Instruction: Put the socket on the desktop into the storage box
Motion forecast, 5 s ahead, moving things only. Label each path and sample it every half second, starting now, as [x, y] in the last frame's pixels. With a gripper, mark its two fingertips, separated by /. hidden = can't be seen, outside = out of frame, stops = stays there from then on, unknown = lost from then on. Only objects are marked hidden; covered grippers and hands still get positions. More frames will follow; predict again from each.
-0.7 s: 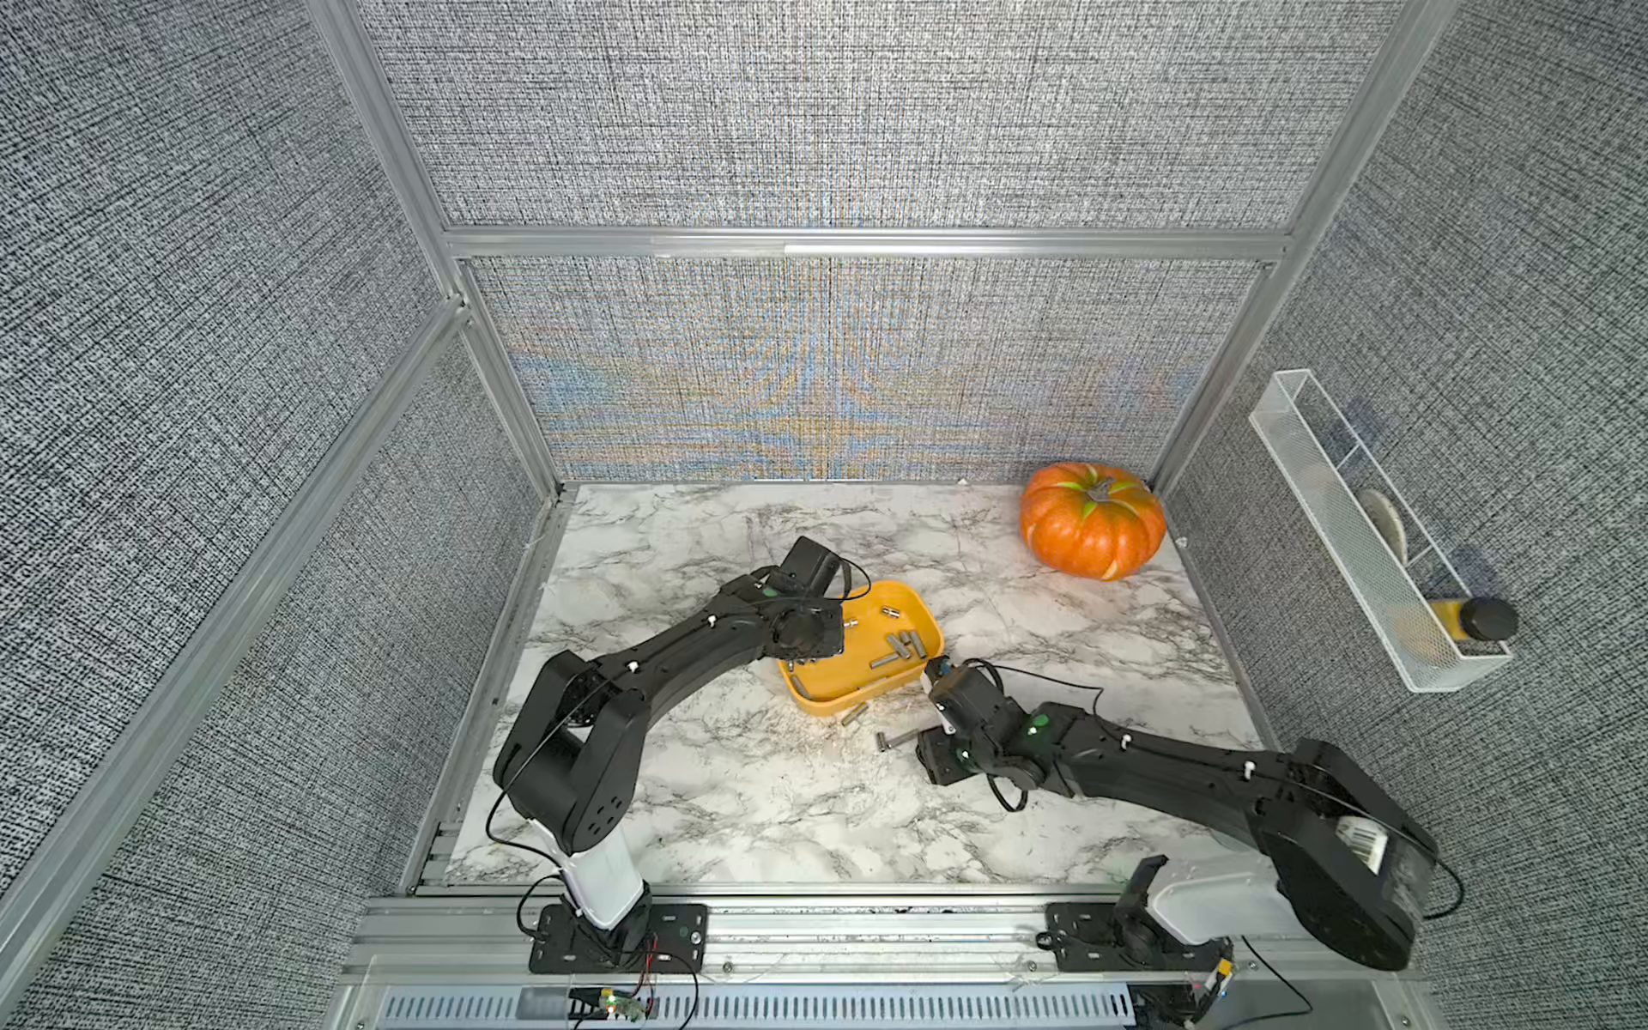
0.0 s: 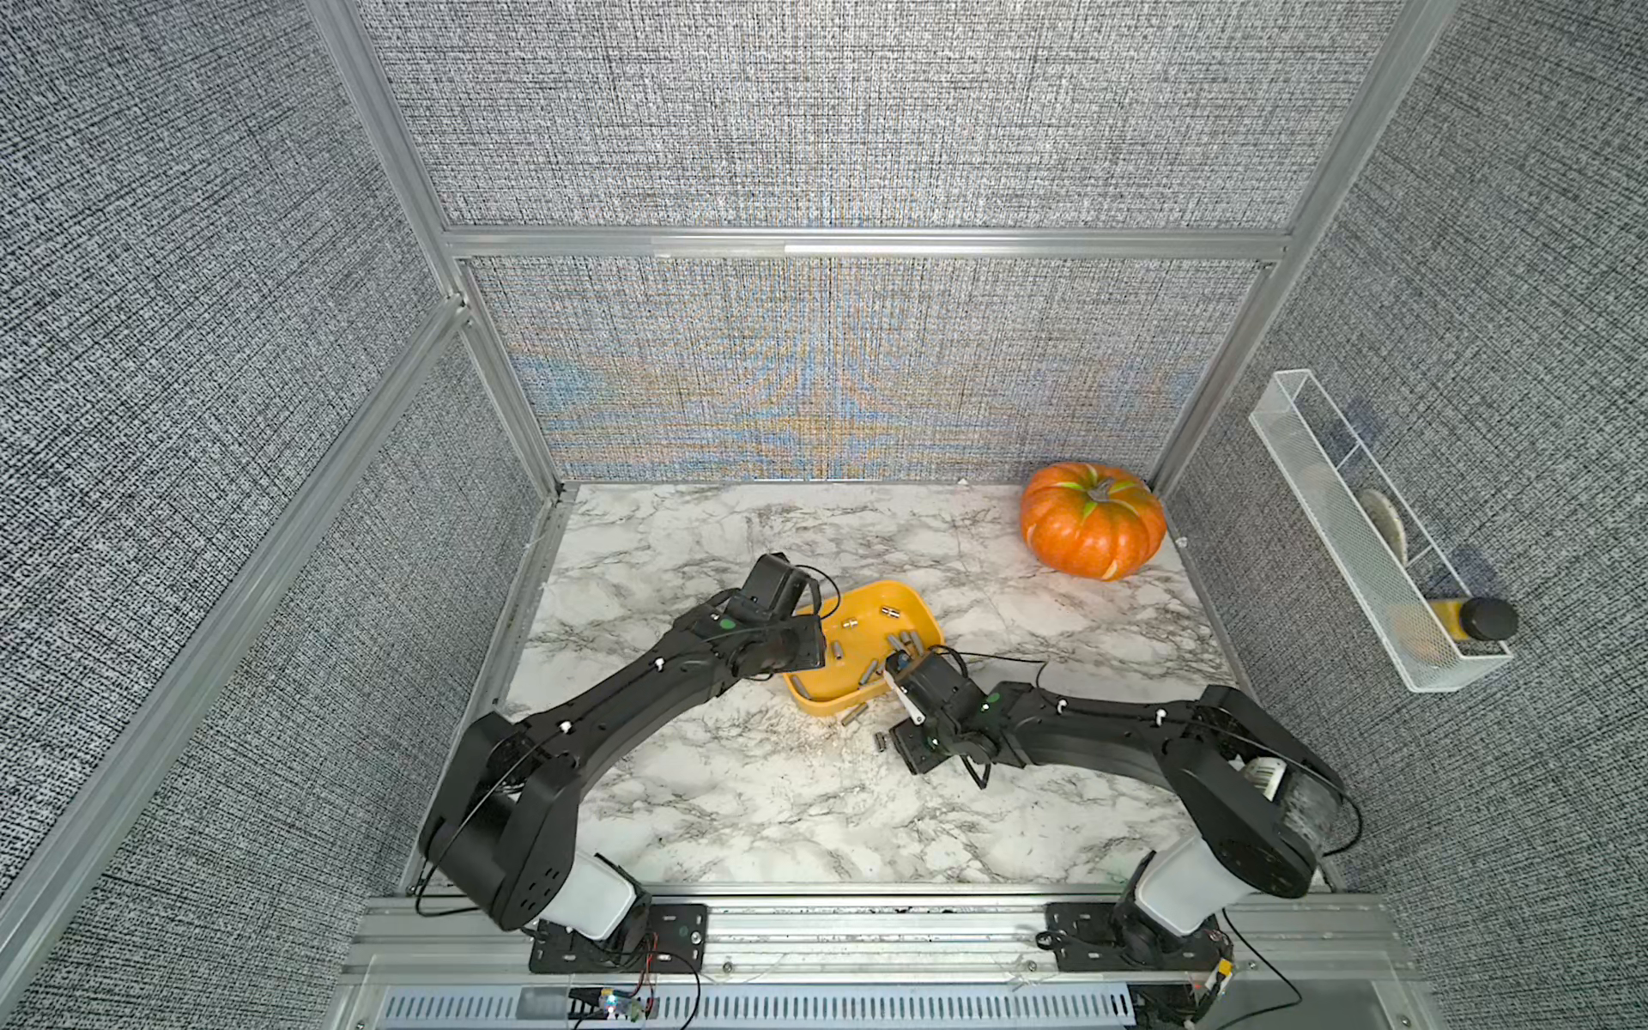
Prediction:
robot's left gripper: [790, 647]/[823, 643] [758, 704]/[790, 695] [753, 740]/[784, 730] [766, 755]/[797, 746] [778, 756]/[809, 748] [818, 737]/[853, 734] [845, 737]/[881, 739] [861, 737]/[891, 740] [874, 741]/[889, 744] [884, 721]/[890, 722] [843, 615]/[850, 614]
robot's right gripper: [897, 745]/[930, 725] [891, 736]/[917, 718] [894, 736]/[909, 725] [883, 729]/[904, 714] [889, 724]/[892, 722] [921, 718]/[927, 715] [903, 637]/[908, 636] [900, 622]/[920, 622] [950, 645]/[972, 647] [962, 705]/[990, 705] [902, 755]/[938, 739]

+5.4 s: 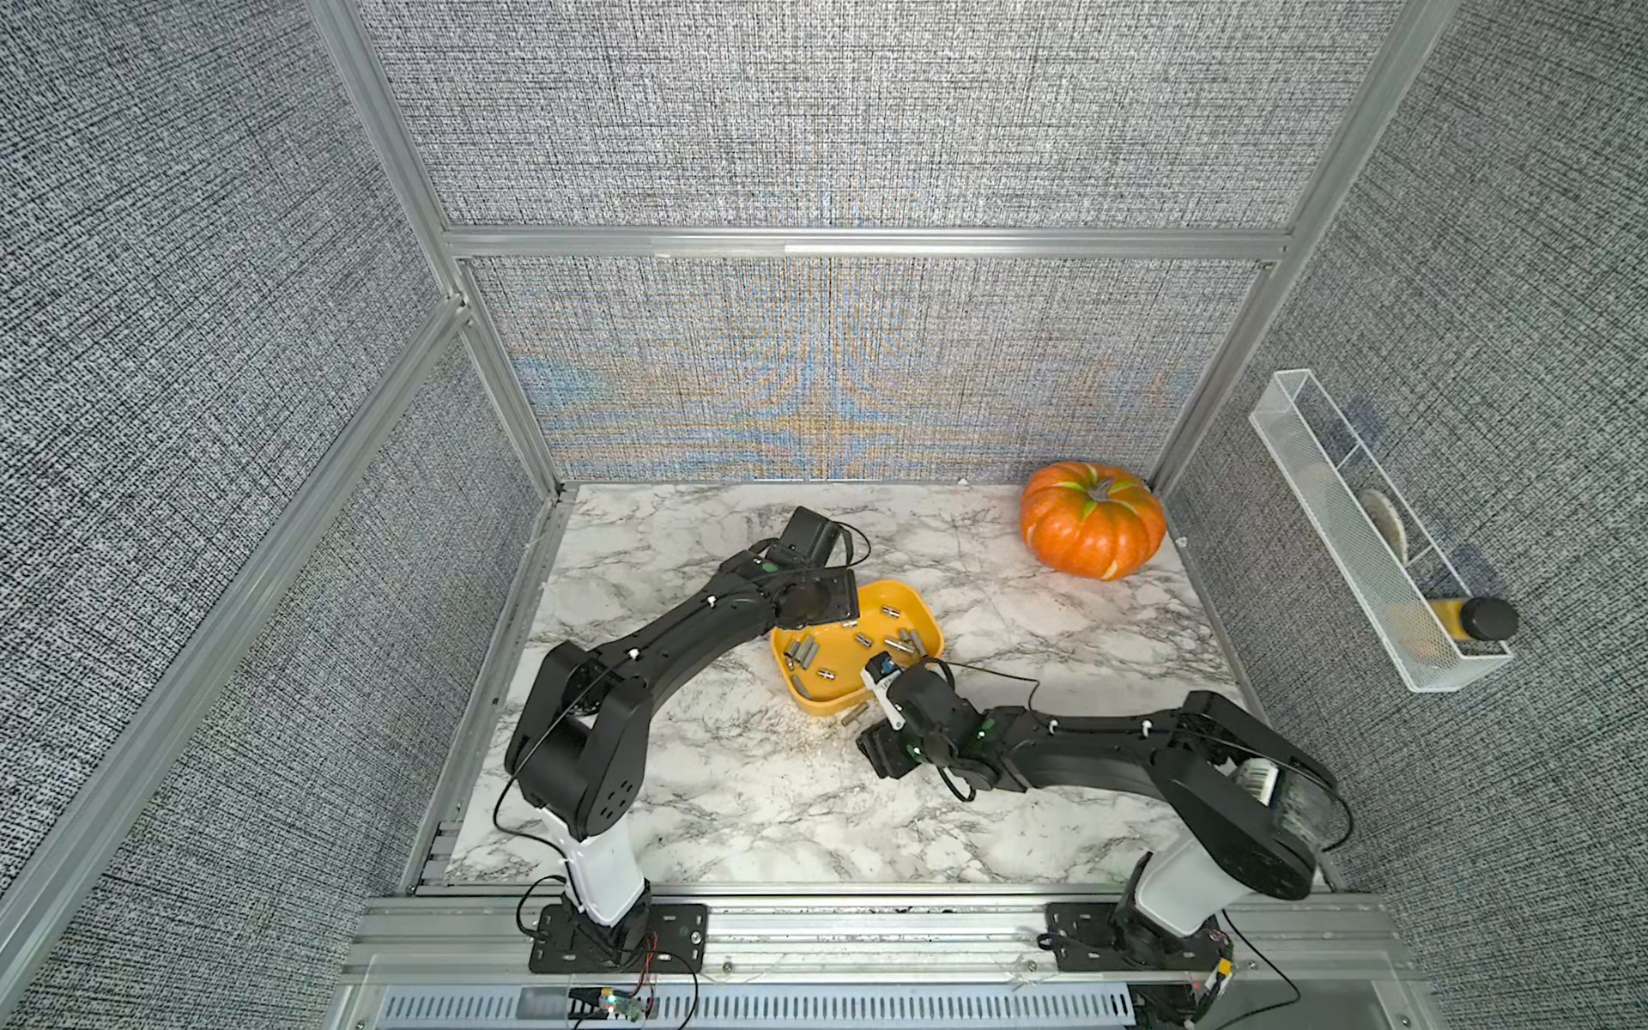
long silver metal socket: [852, 716] hidden hidden hidden hidden hidden [841, 632] stops
robot's left gripper: [813, 606]/[855, 599] [740, 635]/[796, 617] [710, 672]/[765, 647] [697, 674]/[757, 644] [657, 665]/[719, 634] [617, 677]/[682, 643] [584, 655]/[652, 628] [569, 653]/[634, 630] [576, 626]/[641, 610] [591, 619]/[656, 610] [591, 618]/[657, 609]
robot's right gripper: [858, 743]/[893, 721] [837, 725]/[869, 706] [842, 725]/[867, 710] [859, 718]/[886, 702] [871, 636]/[899, 628] [838, 633]/[879, 624] [902, 597]/[964, 590] [1066, 628]/[1138, 643] [1082, 636]/[1150, 652] [1060, 616]/[1125, 621] [1053, 618]/[1118, 620]

